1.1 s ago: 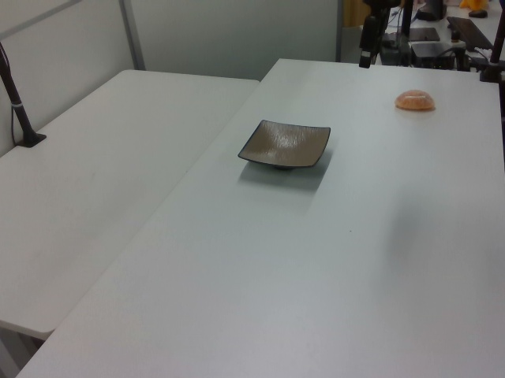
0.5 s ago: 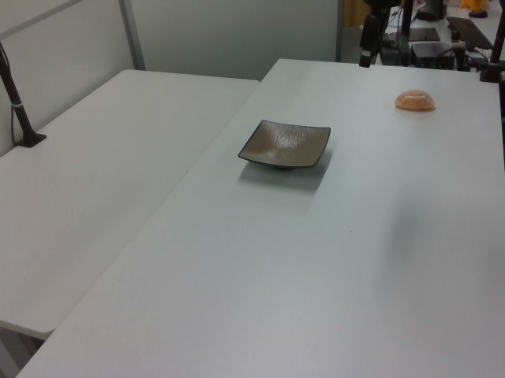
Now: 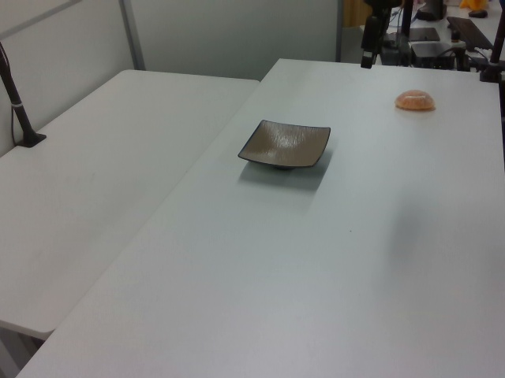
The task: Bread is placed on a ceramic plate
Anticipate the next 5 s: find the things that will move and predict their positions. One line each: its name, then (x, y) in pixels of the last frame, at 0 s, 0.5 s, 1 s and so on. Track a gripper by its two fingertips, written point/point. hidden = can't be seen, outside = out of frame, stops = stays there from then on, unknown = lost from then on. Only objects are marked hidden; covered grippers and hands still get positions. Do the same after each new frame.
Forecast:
gripper: (374, 53)/(366, 67) (389, 48)/(389, 62) (404, 35)/(405, 47) (428, 14)/(424, 24) (426, 31)/(423, 43) (422, 56)/(419, 69) (417, 77)/(413, 91) (417, 86)/(413, 101) (420, 93)/(418, 109) (420, 101)/(419, 110) (417, 98)/(416, 101)

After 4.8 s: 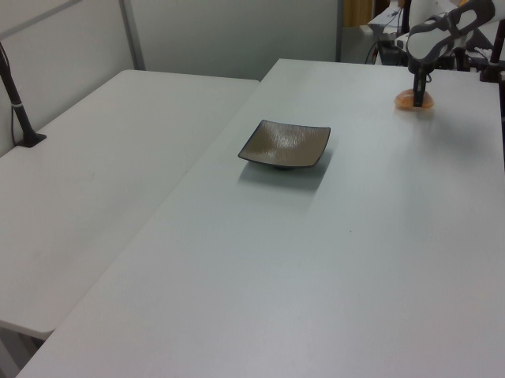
oval bread roll: (414, 98) (403, 74) (392, 58) (363, 73) (314, 106) (290, 134) (286, 145) stops
gripper: (418, 102)/(418, 106) (407, 80)/(407, 84) (395, 62)/(396, 66) (371, 79)/(372, 83) (312, 111)/(310, 115) (293, 140)/(290, 145) (289, 146)/(286, 155) (289, 134)/(283, 151) (299, 90)/(291, 105) (358, 40)/(340, 49) (390, 42)/(374, 52)

